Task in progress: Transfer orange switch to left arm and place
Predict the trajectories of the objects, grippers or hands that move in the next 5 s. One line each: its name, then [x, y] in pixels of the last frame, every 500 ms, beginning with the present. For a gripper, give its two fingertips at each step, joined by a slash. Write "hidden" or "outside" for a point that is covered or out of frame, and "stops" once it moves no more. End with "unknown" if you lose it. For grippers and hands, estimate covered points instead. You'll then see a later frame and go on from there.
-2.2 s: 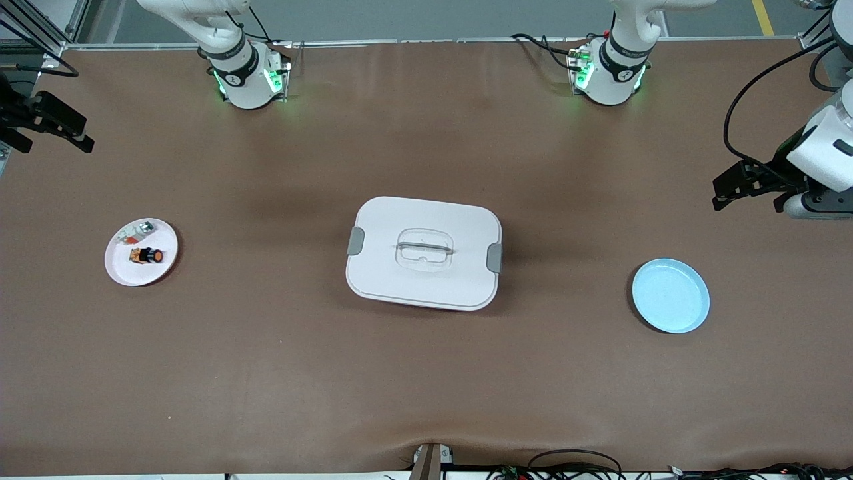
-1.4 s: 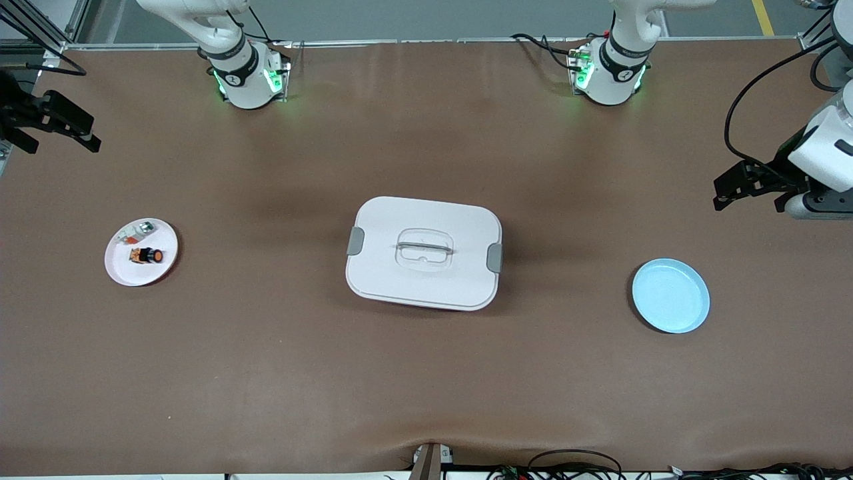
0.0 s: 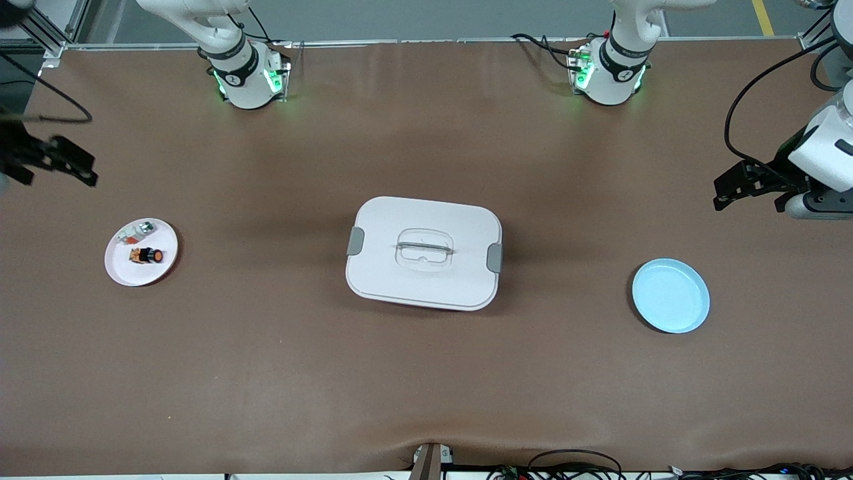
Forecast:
orange and black switch: [147, 255] [147, 255] [147, 255] [147, 255] [147, 255] [147, 255] [147, 255] [146, 254] [141, 253] [158, 257] [209, 260]
robot's left gripper: [717, 206]/[774, 208] [718, 206]/[774, 208] [720, 207]/[776, 208] [720, 208]/[776, 209] [720, 208]/[776, 209] [720, 208]/[776, 209] [720, 208]/[776, 209] [721, 208]/[777, 209] [724, 208]/[780, 209] [718, 208]/[772, 209] [694, 204]/[742, 209]
robot's right gripper: [35, 182]/[94, 183] [71, 232]/[122, 233] [75, 246]/[120, 248] [95, 249]/[133, 250] [104, 251]/[139, 253] [122, 250]/[153, 254] [128, 252]/[159, 255] [130, 254]/[161, 255] [135, 250]/[158, 250] [134, 253]/[159, 258] [200, 250]/[221, 266]

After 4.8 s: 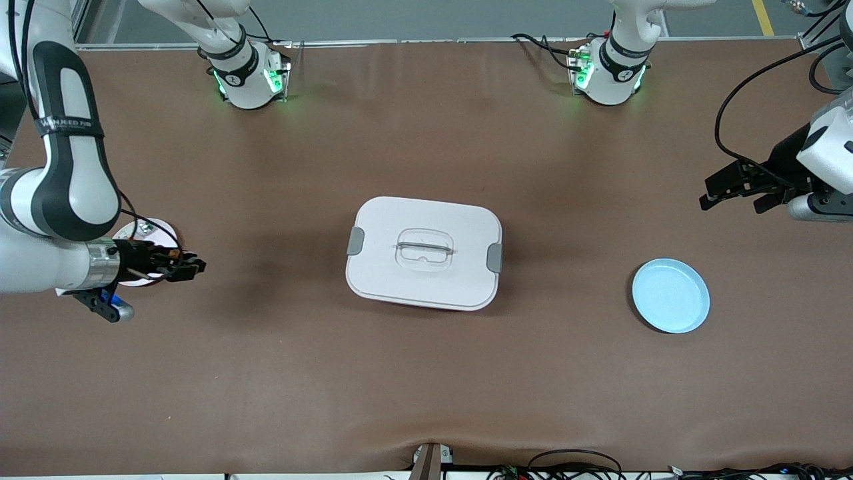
orange and black switch: [188, 264] [255, 250] [348, 225] [419, 220] [446, 227] [463, 230] [471, 237] [478, 230] [477, 235] [475, 242] [475, 246]
robot's left gripper: [702, 206]/[752, 209] [674, 199]/[716, 207] [638, 200]/[674, 211] [609, 212]/[641, 224] [525, 218]/[560, 234] [489, 226]/[523, 242] [489, 226]/[523, 244] [481, 234]/[514, 253] [470, 239]/[503, 259] [467, 242]/[500, 264] [465, 245]/[488, 261]
robot's right gripper: [181, 253]/[203, 266] [246, 236]/[265, 259] [354, 209]/[368, 239] [426, 201]/[434, 235] [457, 212]/[462, 247] [472, 218]/[475, 253] [478, 226]/[481, 260] [488, 218]/[490, 253] [488, 224]/[488, 259] [486, 233]/[486, 268] [485, 237]/[485, 272]

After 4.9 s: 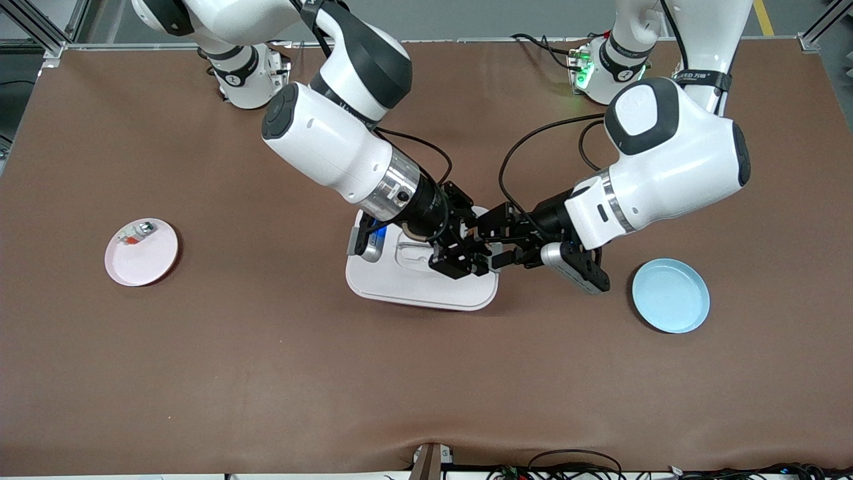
orange and black switch: [475, 245] [475, 247] [485, 253] [516, 251] [547, 253] [578, 260] [603, 267] [625, 271] [645, 274] [662, 278] [679, 282]
robot's left gripper: [466, 244]/[493, 263] [466, 248]/[478, 256] [474, 254]/[487, 262] [498, 247]/[509, 255] [537, 249]/[549, 256] [569, 262]/[583, 265] [588, 267]/[604, 269] [621, 275]/[638, 276] [649, 276]/[666, 276] [675, 279]/[688, 269] [686, 283]/[693, 270]
robot's right gripper: [486, 235]/[485, 271] [486, 238]/[485, 274] [485, 230]/[483, 277] [432, 244]/[437, 291] [288, 247]/[312, 283] [203, 250]/[241, 270] [130, 244]/[178, 251] [94, 243]/[143, 245] [90, 233]/[141, 236] [80, 227]/[131, 231] [49, 202]/[102, 207]

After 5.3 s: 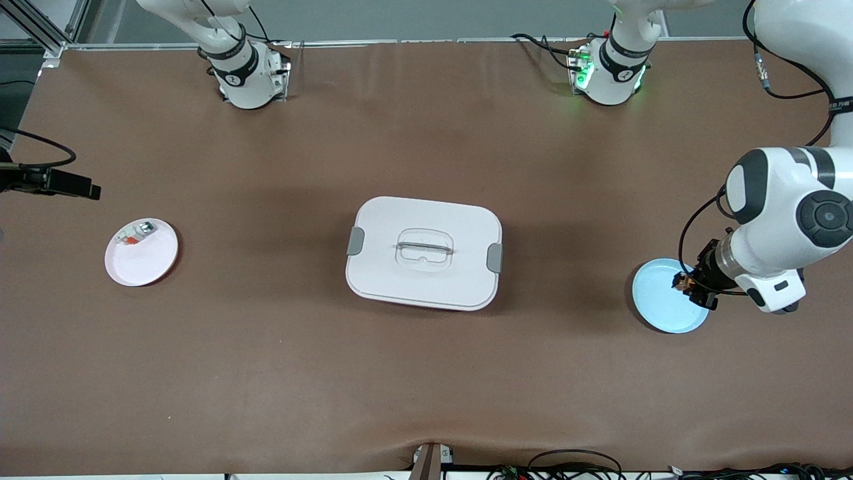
orange and black switch: [688, 284] [685, 285] [682, 285] [676, 286] stops
robot's left gripper: [688, 293]/[691, 278] [683, 297]/[685, 283] [680, 293]/[682, 280] [675, 296]/[675, 283] [673, 292]/[674, 280] [670, 291]/[671, 278] [668, 297]/[670, 275] [669, 309]/[672, 274] [667, 305]/[686, 275] [658, 293]/[696, 286] [676, 292]/[718, 290]
robot's right gripper: [43, 189]/[97, 194] [35, 169]/[84, 175] [37, 178]/[90, 183] [52, 162]/[105, 167] [64, 161]/[116, 167] [60, 155]/[111, 161] [52, 155]/[103, 162] stops

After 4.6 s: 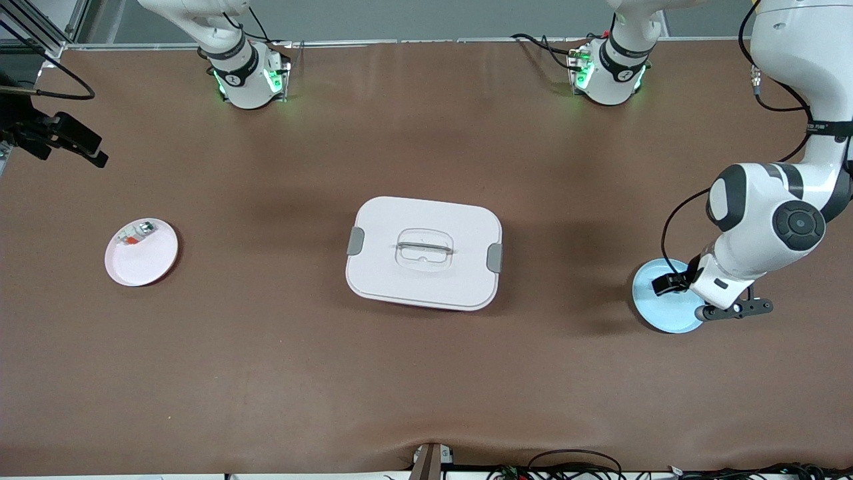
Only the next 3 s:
robot's left gripper: [658, 292]/[697, 287] [679, 291]/[723, 289] [711, 268]/[761, 266] [720, 242]/[775, 240] [711, 231]/[768, 231] [732, 214]/[790, 212] [738, 203]/[796, 201]

